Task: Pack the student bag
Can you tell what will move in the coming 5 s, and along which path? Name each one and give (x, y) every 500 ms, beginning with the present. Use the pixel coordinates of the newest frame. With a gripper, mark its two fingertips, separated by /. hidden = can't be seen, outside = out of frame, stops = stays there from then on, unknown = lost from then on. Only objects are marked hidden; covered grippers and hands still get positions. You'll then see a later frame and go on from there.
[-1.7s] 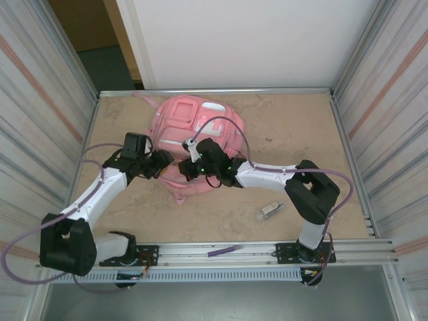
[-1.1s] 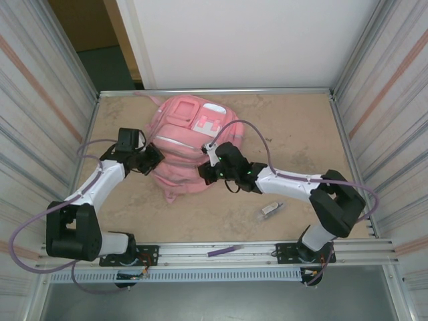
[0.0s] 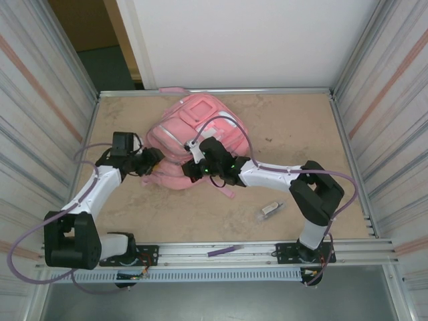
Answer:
robot's left gripper: (160, 162)/(164, 156) (165, 164)/(169, 158) (165, 164)/(170, 157) (166, 162)/(167, 162) (160, 155)/(164, 149) (156, 165)/(161, 158) (170, 163)/(174, 158) (170, 161)/(170, 161) (169, 156)/(173, 150) (157, 153)/(161, 146) (160, 155)/(164, 150)
robot's right gripper: (181, 164)/(181, 164) (179, 166)/(179, 166) (176, 168)/(176, 168) (184, 169)/(184, 168) (190, 167)/(190, 167) (180, 163)/(182, 161) (192, 161)/(196, 159) (191, 162)/(198, 158) (191, 160)/(198, 157) (190, 160)/(196, 157) (187, 161)/(194, 158)

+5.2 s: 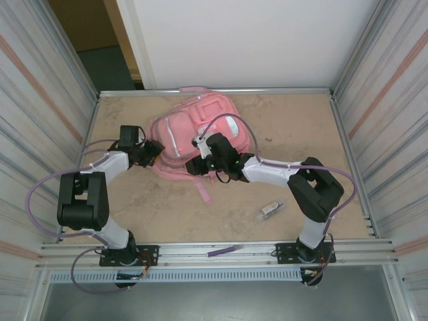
robot's left gripper: (160, 154)/(164, 148) (166, 150)/(171, 145) (170, 149)/(170, 149) (170, 145)/(170, 145) (172, 144)/(172, 144) (173, 144)/(173, 144) (171, 143)/(171, 143) (169, 145)/(169, 145) (170, 152)/(170, 152) (182, 159)/(186, 156) (178, 164)/(186, 159)
robot's right gripper: (186, 162)/(192, 158) (184, 163)/(191, 159) (185, 171)/(193, 166) (191, 166)/(200, 161) (185, 169)/(195, 163) (193, 163)/(195, 162) (198, 161)/(198, 160) (215, 158)/(216, 158) (217, 157)/(217, 157) (223, 147)/(230, 146) (236, 138)/(249, 135)

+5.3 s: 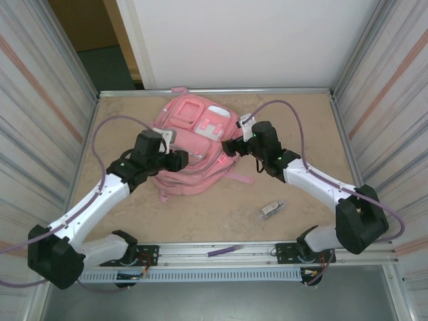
pink backpack: (196, 143) (196, 143) (196, 143) (197, 146) (198, 150) (199, 153) (199, 154) (198, 154) (199, 154) (202, 154) (205, 153)
robot's left gripper: (175, 154)/(187, 155) (197, 142)/(209, 147) (201, 147)/(212, 150) (210, 146)/(210, 146) (214, 147)/(214, 147) (214, 147)/(214, 147) (214, 150)/(214, 150) (213, 152)/(213, 152) (214, 151)/(214, 151) (221, 152)/(221, 152) (224, 155)/(224, 155)
robot's right gripper: (227, 136)/(249, 127) (255, 127)/(280, 128) (252, 143)/(275, 144) (232, 157)/(252, 150) (216, 165)/(233, 149) (218, 168)/(229, 149) (218, 167)/(224, 149) (211, 168)/(213, 159) (212, 163)/(212, 163) (219, 170)/(219, 170) (220, 178)/(220, 178)

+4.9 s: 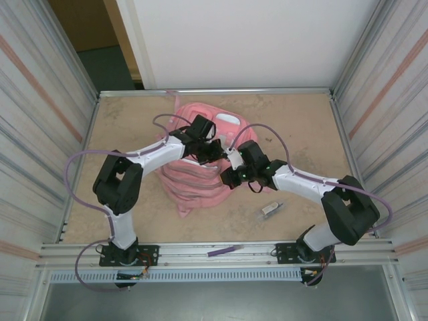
pink backpack: (204, 153) (208, 152) (212, 151) (214, 150) (216, 150) (214, 149) (204, 148) (186, 151) (188, 149) stops
robot's left gripper: (224, 156)/(224, 156) (227, 148)/(227, 148) (232, 147)/(232, 147) (184, 129)/(193, 127) (186, 144)/(194, 142) (191, 147)/(196, 146) (178, 156)/(179, 156) (174, 164)/(174, 164) (175, 166)/(175, 166) (178, 151)/(193, 153) (188, 142)/(199, 144)
robot's right gripper: (220, 176)/(220, 176) (223, 178)/(224, 178) (212, 179)/(213, 179) (226, 174)/(226, 174) (232, 170)/(232, 170) (232, 170)/(232, 170) (229, 154)/(229, 154) (215, 169)/(215, 169) (210, 175)/(210, 175) (220, 159)/(221, 159) (224, 154)/(224, 154)

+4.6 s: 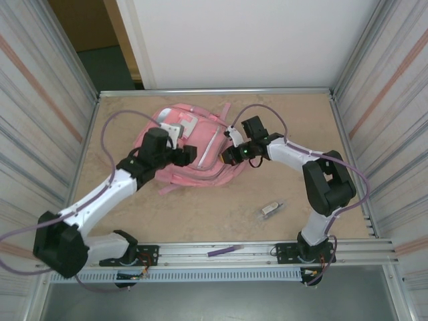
robot's left gripper: (179, 144)/(194, 148) (189, 142)/(198, 142) (188, 143)/(198, 142) (189, 145)/(196, 141) (192, 146)/(199, 142) (198, 154)/(204, 149) (192, 158)/(199, 153) (195, 179)/(204, 179) (198, 183)/(203, 183) (200, 180)/(200, 180) (193, 172)/(193, 172)
robot's right gripper: (222, 156)/(222, 156) (224, 153)/(224, 153) (224, 154)/(224, 154) (223, 166)/(224, 166) (213, 176)/(214, 176) (195, 182)/(197, 182) (199, 177)/(208, 176) (213, 162)/(222, 167) (213, 164)/(215, 165) (216, 161)/(217, 162) (217, 155)/(217, 155)

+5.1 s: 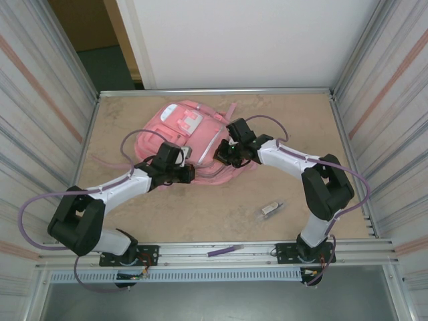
small clear bottle with label: (270, 211) (270, 211) (270, 211) (270, 211) (270, 211) (270, 211) (270, 211) (268, 211) (264, 204) stops
robot's left gripper: (194, 173)/(194, 173) (176, 173)/(183, 174) (191, 170)/(199, 175) (214, 164)/(219, 175) (233, 156)/(237, 168) (230, 150)/(236, 160) (228, 151)/(228, 151) (223, 144)/(223, 144) (218, 141)/(218, 141) stops
robot's right gripper: (217, 155)/(217, 155) (222, 152)/(226, 154) (222, 147)/(230, 153) (248, 138)/(267, 146) (295, 156)/(314, 174) (284, 184)/(299, 204) (270, 193)/(285, 212) (267, 200)/(277, 211) (263, 183)/(270, 193) (261, 189)/(273, 202) (264, 192)/(272, 200)

